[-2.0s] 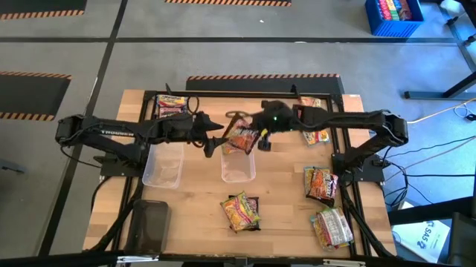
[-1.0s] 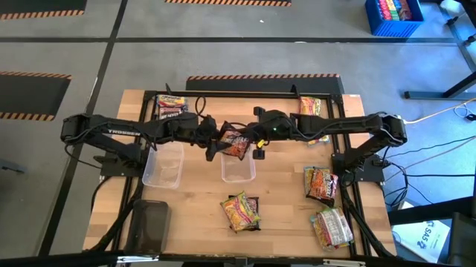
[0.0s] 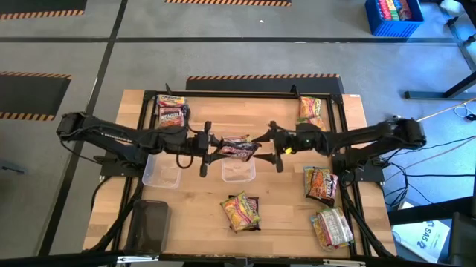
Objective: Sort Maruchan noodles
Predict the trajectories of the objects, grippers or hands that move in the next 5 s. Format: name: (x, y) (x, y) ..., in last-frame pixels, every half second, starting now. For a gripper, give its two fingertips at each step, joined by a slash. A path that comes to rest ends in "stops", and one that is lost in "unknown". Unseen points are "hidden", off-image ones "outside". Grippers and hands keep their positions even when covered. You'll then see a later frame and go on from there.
black and orange noodle packet: (239, 149) (241, 146) (240, 145) (231, 146) (227, 146) (214, 146) (182, 144) (168, 146) (171, 146) (171, 139) (171, 136)
clear plastic container: (164, 165) (164, 165) (164, 165) (164, 165) (164, 165) (164, 165) (164, 165) (164, 165) (166, 162) (169, 157) (170, 154)
robot's left gripper: (232, 148)/(232, 154) (236, 145)/(236, 152) (225, 138)/(226, 151) (227, 138)/(228, 151) (231, 144)/(231, 155) (223, 146)/(223, 150) (183, 140)/(184, 145) (169, 144)/(170, 148) (178, 145)/(179, 149) (177, 138)/(178, 142) (179, 136)/(180, 140)
robot's right gripper: (252, 156)/(251, 143) (242, 157)/(240, 146) (241, 153)/(240, 148) (232, 153)/(232, 149) (230, 154)/(230, 149) (232, 160)/(231, 145) (241, 162)/(240, 146) stops

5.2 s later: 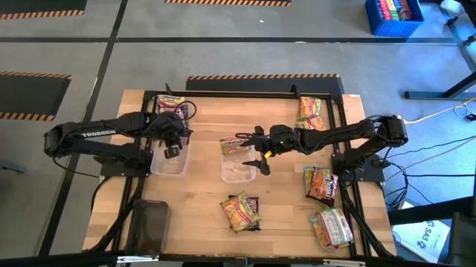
robot's left gripper: (180, 135)/(180, 139) (178, 131)/(179, 136) (176, 126)/(178, 134) (185, 127)/(188, 135) (211, 153)/(211, 162) (224, 168)/(223, 177) (225, 185)/(224, 194) (221, 196)/(220, 205) (223, 204)/(222, 213) (227, 206)/(226, 215) (226, 209)/(225, 217)
robot's right gripper: (242, 163)/(241, 147) (242, 163)/(241, 147) (242, 163)/(241, 147) (242, 163)/(241, 147) (245, 166)/(244, 150) (252, 174)/(250, 158) (260, 194)/(258, 178) (258, 210)/(256, 194) (260, 222)/(256, 206) (254, 215)/(252, 198) (262, 226)/(259, 208)

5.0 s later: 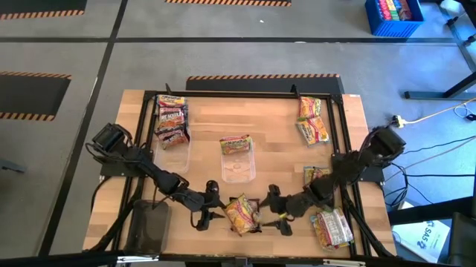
robot's right gripper: (262, 226)/(259, 208) (259, 222)/(257, 205) (260, 224)/(258, 207) (257, 220)/(256, 210) (256, 214)/(256, 213) (257, 212)/(257, 212) (256, 213)/(256, 213) (256, 213)/(255, 212) (262, 216)/(260, 201) (250, 203)/(253, 192) (244, 203)/(250, 196)

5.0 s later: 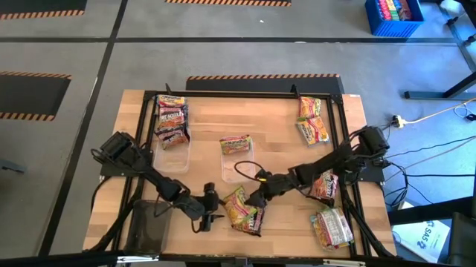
yellow and pink Maruchan packet: (239, 206) (241, 207) (241, 207) (241, 203) (243, 189) (240, 155) (240, 149) (241, 152) (241, 151) (245, 152) (245, 152)
clear plastic container: (238, 161) (238, 161) (238, 161) (238, 161) (238, 161) (238, 161) (240, 161) (242, 161) (245, 160) stops
robot's left gripper: (226, 204)/(225, 216) (229, 200)/(229, 211) (230, 201)/(230, 212) (222, 200)/(221, 212) (216, 202)/(214, 215) (216, 200)/(215, 212) stops
robot's right gripper: (244, 203)/(250, 196) (238, 210)/(244, 204) (239, 208)/(241, 204) (239, 207)/(240, 203) (244, 195)/(244, 189) (246, 157)/(246, 151) (242, 156)/(241, 150) (243, 158)/(242, 152) (245, 155)/(244, 149) (247, 159)/(245, 153) (245, 161)/(243, 151)

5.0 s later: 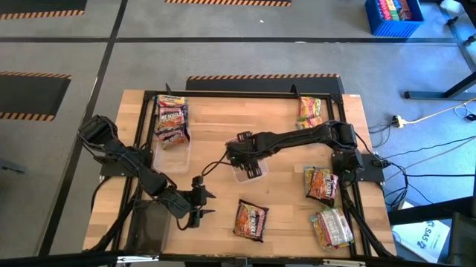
yellow and pink Maruchan packet: (245, 152) (240, 151) (240, 151) (241, 154) (242, 161) (242, 162) (242, 162) (241, 160) (241, 166) (241, 172) (241, 179)
robot's left gripper: (216, 198)/(215, 210) (216, 198)/(215, 210) (216, 199)/(215, 211) (216, 199)/(215, 211) (217, 197)/(216, 210) (217, 196)/(216, 209) (217, 196)/(216, 209) (217, 196)/(217, 208) (218, 196)/(217, 208) (222, 185)/(223, 198) (223, 175)/(226, 188)
robot's right gripper: (245, 161)/(243, 151) (236, 155)/(235, 147) (235, 157)/(233, 146) (237, 154)/(236, 140) (242, 168)/(240, 153) (240, 173)/(240, 162) (240, 174)/(240, 164) (240, 166)/(240, 166) (239, 165)/(239, 165) (241, 169)/(241, 169) (242, 179)/(242, 179)

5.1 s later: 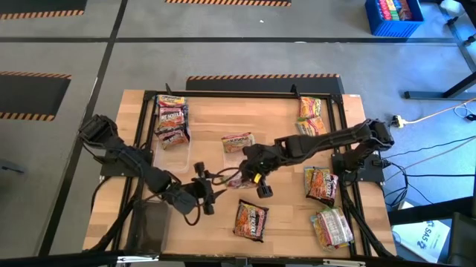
yellow and pink Maruchan packet: (241, 180) (239, 184) (237, 188) (235, 187) (234, 183) (234, 179) (234, 177) (234, 177) (236, 178) (236, 169) (237, 157)
robot's left gripper: (225, 176)/(227, 189) (229, 179)/(231, 190) (229, 184)/(230, 191) (226, 186)/(226, 194) (229, 181)/(230, 188) (229, 180)/(230, 187) (230, 177)/(231, 184) (230, 177)/(232, 184) (231, 178)/(232, 185) (230, 177)/(232, 187) (215, 174)/(216, 186)
robot's right gripper: (241, 182)/(241, 182) (237, 185)/(237, 185) (240, 183)/(239, 178) (263, 186)/(261, 173) (257, 190)/(254, 178) (254, 185)/(253, 169) (250, 186)/(248, 169) (245, 186)/(243, 169) (235, 186)/(235, 173) (235, 181)/(235, 177) (238, 156)/(239, 152)

